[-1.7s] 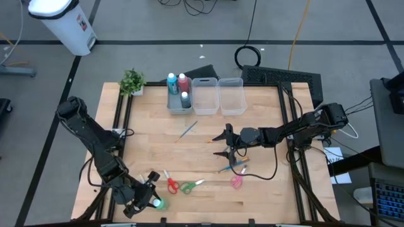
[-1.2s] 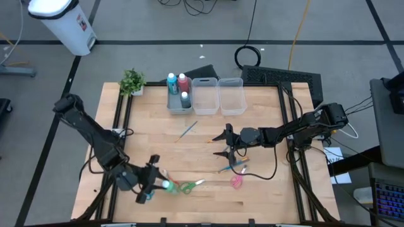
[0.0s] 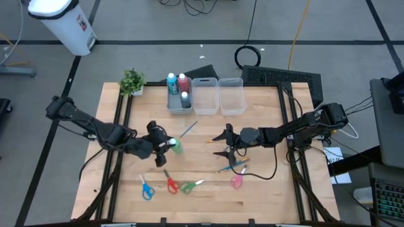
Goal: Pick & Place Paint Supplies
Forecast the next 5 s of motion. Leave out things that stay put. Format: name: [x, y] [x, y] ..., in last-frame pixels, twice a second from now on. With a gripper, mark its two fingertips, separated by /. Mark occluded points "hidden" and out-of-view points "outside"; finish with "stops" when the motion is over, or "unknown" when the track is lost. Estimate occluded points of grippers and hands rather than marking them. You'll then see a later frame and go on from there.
green paint bottle: [177, 147] [177, 141] [177, 136] [177, 129] [175, 119] [173, 109] [170, 100] [165, 92] [164, 88] stops
robot's left gripper: [174, 138]/[175, 143] [174, 131]/[176, 136] [174, 126]/[177, 130] [174, 120]/[176, 124] [169, 111]/[172, 116] [165, 100]/[168, 104] [161, 92]/[164, 96] [150, 83]/[155, 87] [150, 80]/[155, 84] [153, 77]/[158, 81] [157, 77]/[161, 80]

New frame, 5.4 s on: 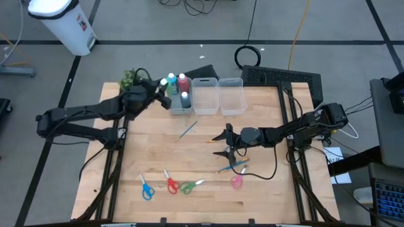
green paint bottle: [169, 88] [170, 91] [171, 93] [172, 94] [172, 97] [172, 100] stops
robot's left gripper: [162, 79]/[167, 82] [166, 81]/[170, 84] [167, 83]/[171, 86] [168, 85]/[172, 88] [168, 89]/[172, 92] [168, 92]/[172, 95] [170, 94]/[174, 97] [170, 94]/[175, 98] [170, 93]/[178, 100] [166, 88]/[174, 95] [155, 85]/[160, 93]

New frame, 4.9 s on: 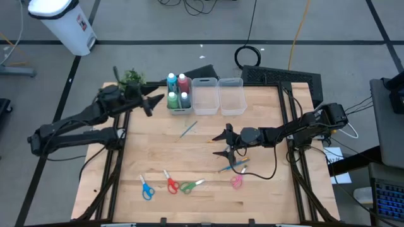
robot's left gripper: [158, 86]/[164, 94] [143, 86]/[147, 95] [136, 94]/[141, 103] [142, 101]/[148, 110] [157, 116]/[155, 127] [159, 125]/[156, 139] [152, 129]/[148, 144] [155, 127]/[154, 141] [155, 130]/[152, 144] [158, 130]/[156, 144] [158, 130]/[156, 143]

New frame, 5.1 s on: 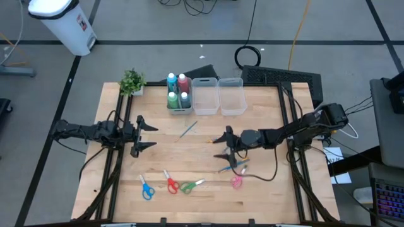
pink scissors: [239, 178] [239, 178] [239, 178] [239, 178] [237, 178] [230, 175] [216, 167] [212, 127] [209, 102] [209, 98] [201, 105]
robot's right gripper: [213, 157]/[212, 145] [239, 197]/[233, 184] [245, 198]/[239, 187] [241, 188]/[239, 184] [239, 186]/[239, 185] [230, 190]/[230, 190] [214, 176]/[214, 176] [204, 134]/[204, 134] [203, 102]/[203, 102] stops

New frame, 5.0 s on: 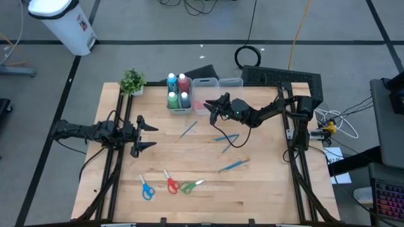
green scissors: [191, 186] [191, 186] [191, 186] [191, 186] [191, 185] [193, 184] [195, 181] [194, 178] [192, 179] stops
robot's right gripper: [203, 103]/[205, 100] [198, 114]/[200, 109] [194, 164]/[193, 155] [200, 183]/[197, 175] [201, 181]/[198, 173] [197, 165]/[197, 158] [198, 191]/[197, 183] [201, 184]/[199, 177] [193, 183]/[192, 175] [189, 185]/[188, 178] [194, 179]/[194, 172]

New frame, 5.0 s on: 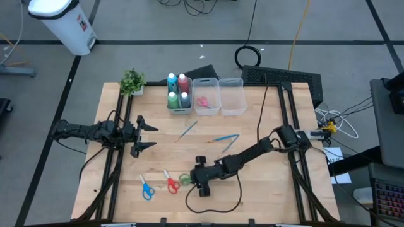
green scissors: [189, 179] [189, 178] [190, 175] [186, 173] [190, 150] [203, 121] [205, 100] [201, 95] [203, 94] [201, 98] [209, 95]
robot's right gripper: [194, 179]/[194, 172] [195, 176]/[194, 174] [192, 175]/[192, 174] [189, 174]/[189, 172] [194, 150]/[194, 148] [206, 122]/[206, 120] [207, 101]/[208, 100] [202, 95]/[203, 94] [205, 94]/[206, 93] [202, 99]/[202, 98] [209, 95]/[210, 94]

